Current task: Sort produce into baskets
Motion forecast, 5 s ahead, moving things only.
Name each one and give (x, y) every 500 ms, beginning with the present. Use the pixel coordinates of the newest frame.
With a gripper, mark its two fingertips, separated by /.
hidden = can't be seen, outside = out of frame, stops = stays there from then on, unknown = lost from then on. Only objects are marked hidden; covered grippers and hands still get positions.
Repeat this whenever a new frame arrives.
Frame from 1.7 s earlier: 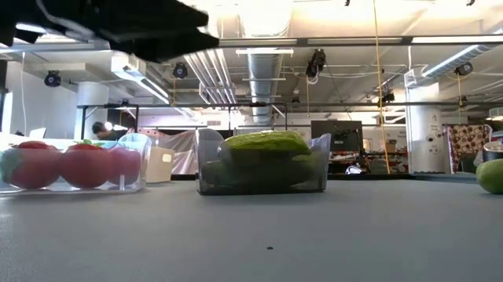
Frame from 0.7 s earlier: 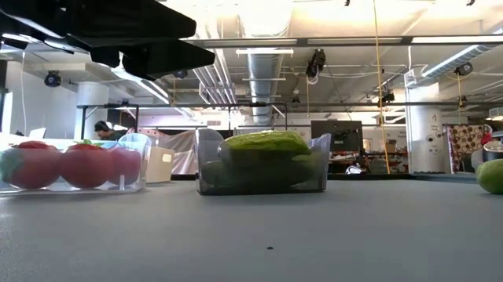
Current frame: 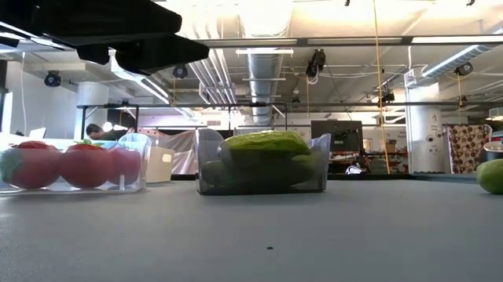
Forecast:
red tomato: hidden hidden (136, 139) (124, 158) (108, 168) (86, 169) (106, 168) (120, 166) (101, 151) (83, 136) (73, 142)
robot's left gripper: (208, 52)/(182, 26) (135, 88)/(57, 64) outside (34, 139)/outside (95, 131)/(63, 120) (96, 144)/(48, 145) (122, 147)/(92, 161) (141, 151)/(131, 163) (116, 51)/(109, 39) (80, 115)/(86, 117) (77, 139)/(85, 150)
robot's right gripper: outside (284, 115)/(294, 137) (126, 145)/(141, 142) (116, 172)/(128, 157) (104, 168)/(126, 149) (97, 166)/(124, 148) (96, 165)/(125, 147) (165, 141)/(185, 134) (221, 108)/(236, 96) (214, 123)/(229, 100) (248, 108)/(254, 86)

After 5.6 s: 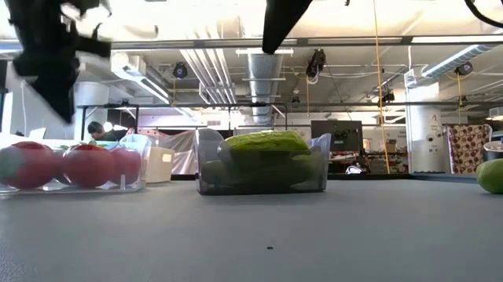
green chayote: (495, 176) (495, 176) (495, 176) (495, 176) (496, 177) (394, 124) hidden hidden hidden hidden hidden
robot's left gripper: (74, 113)/(71, 123) (149, 11)/outside (139, 58)/(117, 43) (138, 63)/(116, 54) (139, 61)/(117, 50) (145, 56)/(136, 54) (180, 89)/(185, 90) (200, 117)/(207, 116) (213, 133)/(218, 133) (235, 159)/(238, 160) (242, 168)/(240, 173)
robot's right gripper: (270, 63)/(276, 54) (291, 69)/(300, 60) (440, 124)/(446, 117) (501, 184)/(499, 174) outside (389, 145)/(391, 141) (258, 149)/(262, 148) (236, 178)/(239, 177) (247, 164)/(248, 164) (268, 94)/(272, 101) (279, 89)/(285, 96)

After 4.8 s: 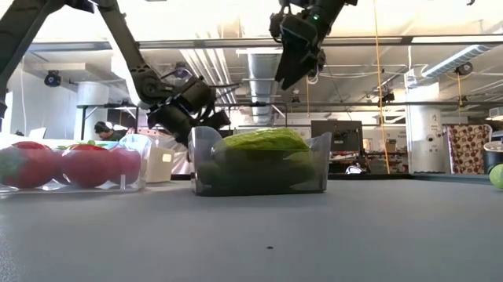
green chayote: (499, 176) (499, 176) (499, 176) (499, 176) (499, 176) (499, 176) (499, 176) (499, 176) (499, 176) (495, 174) (441, 149)
clear bin of green gourds: (260, 163) (260, 163) (260, 163) (260, 163) (260, 163) (260, 163) (260, 163) (260, 163) (260, 163) (260, 163) (246, 163)
robot's left gripper: (239, 171)/(238, 175) (242, 167)/(241, 170) (172, 120)/(178, 125) (142, 152)/(151, 154) (125, 163)/(136, 168) (136, 125)/(151, 127) (192, 65)/(198, 51) (196, 53)/(192, 35) (192, 68)/(188, 51) (190, 65)/(183, 47) (188, 51)/(180, 33)
robot's right gripper: (276, 86)/(281, 93) (279, 93)/(285, 100) (282, 98)/(286, 103) (302, 104)/(307, 111) (348, 109)/(353, 115) (367, 110)/(372, 118) (453, 135)/(448, 132) outside outside outside (417, 162)/(415, 162)

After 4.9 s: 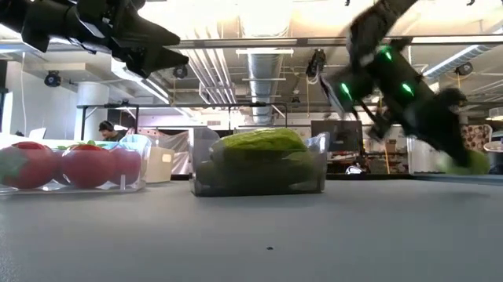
green chayote: (465, 163) (374, 111) (361, 96) (352, 83) (352, 83) (299, 105) (246, 126) (195, 157) (90, 186) (51, 194) (53, 194)
clear bin of green gourds: (259, 163) (210, 162) (210, 162) (210, 162) (210, 162) (212, 162) stops
robot's left gripper: (189, 59)/(180, 41) (186, 46)/(177, 25) (166, 100)/(172, 98) (188, 135)/(194, 139) (244, 156)/(250, 156) (271, 119)/(277, 115) (183, 42)/(160, 11) (70, 56)/(8, 5) (104, 135)/(35, 113) (114, 163)/(16, 169) (102, 218)/(53, 251)
robot's right gripper: (464, 182)/(458, 181) (370, 124)/(369, 127) (343, 92)/(340, 101) (346, 91)/(342, 100) (359, 87)/(354, 97) (353, 88)/(346, 98) (255, 118)/(249, 131) (134, 176)/(147, 175) (144, 66)/(166, 103) outside/(261, 43) (378, 44)/(338, 80)

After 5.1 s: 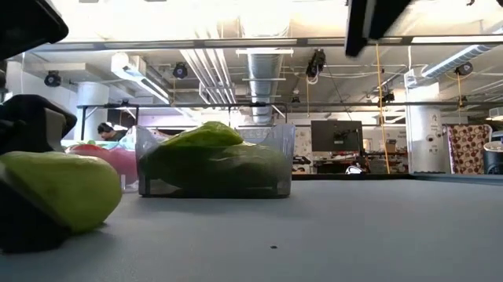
green chayote: (53, 193) (89, 161) (125, 129) (149, 114) hidden hidden hidden hidden hidden hidden hidden
robot's left gripper: (102, 230)/(67, 258) (116, 83)/(108, 51) (174, 56)/(184, 43) (146, 123)/(157, 122) (135, 154)/(147, 157) (143, 152)/(160, 156) (168, 112)/(185, 108) (184, 83)/(197, 73) (181, 69)/(193, 54) (175, 63)/(185, 46) (30, 61)/outside
robot's right gripper: (381, 52)/(354, 69) (379, 22)/(368, 31) outside outside (419, 81)/(424, 85) (476, 92)/(471, 100) outside outside outside outside outside

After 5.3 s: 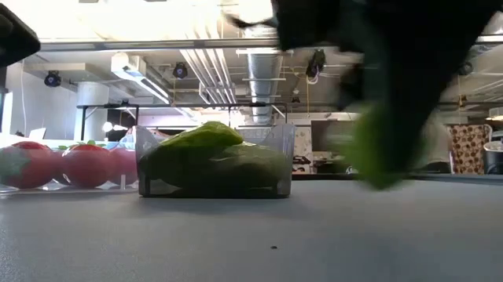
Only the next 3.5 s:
green chayote: (384, 146) (244, 173) (160, 190) (160, 193) (158, 164) (153, 89) (136, 95) hidden
robot's left gripper: outside outside (43, 107)/outside (176, 180)/(200, 166) (184, 183)/(214, 189) (153, 88)/(160, 87) (142, 95)/(147, 98) (142, 134)/(149, 136)
robot's right gripper: (400, 194)/(376, 203) (208, 246)/(193, 217) (242, 95)/(215, 108) outside/(356, 30) outside outside/(445, 1) (355, 36)/(362, 50) (309, 36)/(331, 39)

